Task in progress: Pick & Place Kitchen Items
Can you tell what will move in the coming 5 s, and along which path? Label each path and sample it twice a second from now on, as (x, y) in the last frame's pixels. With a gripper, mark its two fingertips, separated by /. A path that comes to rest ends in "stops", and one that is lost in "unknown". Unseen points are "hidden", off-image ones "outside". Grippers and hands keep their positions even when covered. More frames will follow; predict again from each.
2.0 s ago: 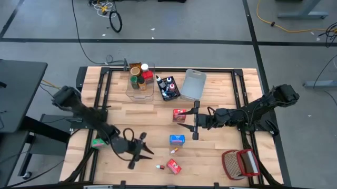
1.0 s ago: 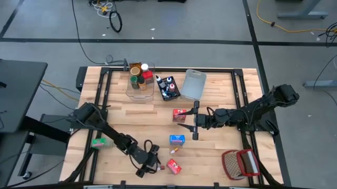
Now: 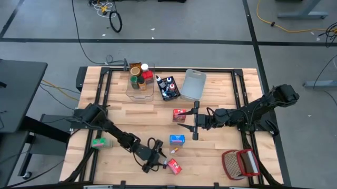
small red bottle with white cap: (165, 164) (166, 165) (167, 165) (167, 165) (166, 161) (163, 129) (164, 102) (170, 95) (167, 97) stops
robot's left gripper: (166, 156)/(163, 163) (168, 159)/(163, 166) (169, 162)/(164, 168) (167, 162)/(165, 165) (167, 159)/(166, 162) (157, 123)/(156, 126) (164, 97)/(165, 100) (167, 94)/(167, 98) (163, 96)/(164, 101) (151, 109)/(151, 114) (148, 111)/(148, 116)
robot's right gripper: (177, 124)/(178, 115) (177, 124)/(178, 115) (177, 124)/(178, 115) (177, 124)/(178, 115) (177, 124)/(178, 115) (177, 124)/(178, 115) (177, 124)/(178, 115) (177, 125)/(178, 116) (178, 126)/(178, 118) (183, 146)/(180, 137) (172, 165)/(168, 156)

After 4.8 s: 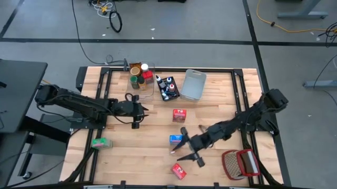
small orange bottle with white cap: (174, 151) (174, 151) (174, 151) (174, 151) (174, 151) (175, 149) (176, 148) (177, 147) (176, 128) (176, 100) (178, 92)
robot's right gripper: (177, 160)/(173, 151) (175, 158)/(174, 149) (182, 154)/(182, 145) (186, 153)/(185, 145) (178, 157)/(177, 149) (174, 150)/(173, 143) (177, 151)/(176, 144) (177, 149)/(177, 147) (175, 133)/(175, 131) (175, 93)/(176, 91) (177, 94)/(178, 92)

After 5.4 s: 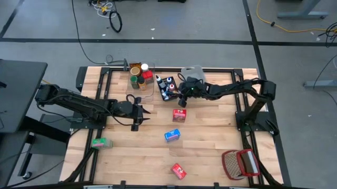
dark red box: (180, 115) (180, 115) (180, 115) (180, 115) (181, 114) (181, 114) (181, 114) (184, 104) (194, 80) (199, 73) (200, 73)
robot's right gripper: (175, 94)/(176, 90) (172, 91)/(174, 85) (166, 117)/(166, 109) (176, 121)/(178, 113) (174, 119)/(175, 111) (178, 114)/(180, 106) (181, 115)/(182, 109) (182, 107)/(183, 102) (194, 79)/(198, 75) (196, 74)/(201, 71) (197, 73)/(201, 71)

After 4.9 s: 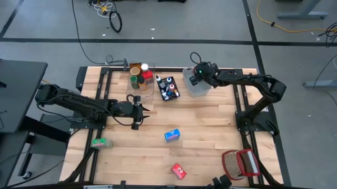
blue box: (172, 135) (172, 135) (172, 135) (172, 135) (172, 135) (172, 135) (183, 116) (194, 96) (205, 76) (206, 77) (206, 78)
robot's right gripper: (197, 73)/(201, 71) (196, 70)/(203, 66) (185, 79)/(190, 73) (176, 123)/(175, 115) (170, 141)/(168, 130) (170, 140)/(169, 130) (170, 135)/(170, 131) (182, 102)/(184, 98) (203, 77)/(207, 75) stops

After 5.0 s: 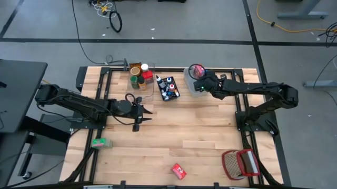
robot's right gripper: (204, 78)/(208, 77) (205, 80)/(208, 80) (204, 79)/(209, 78) (201, 73)/(209, 70) (179, 84)/(183, 78) (175, 130)/(174, 122) (169, 160)/(167, 152) (166, 162)/(164, 153) (180, 165)/(181, 157) (175, 173)/(176, 164) (173, 171)/(174, 162)

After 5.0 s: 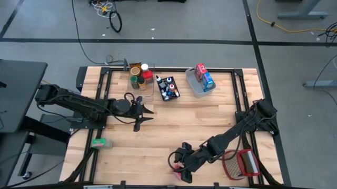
bright red box: (180, 172) (179, 172) (179, 172) (177, 168) (183, 139) (196, 88) (197, 72) (192, 71) (193, 71) (195, 70) (196, 71)
robot's right gripper: (173, 171)/(174, 162) (178, 172)/(179, 164) (178, 171)/(179, 164) (176, 171)/(176, 171) (181, 138)/(181, 138) (199, 88)/(199, 88) (195, 76)/(195, 76) (192, 68)/(192, 68) (194, 68)/(194, 68) (197, 67)/(197, 67) (198, 68)/(199, 68)

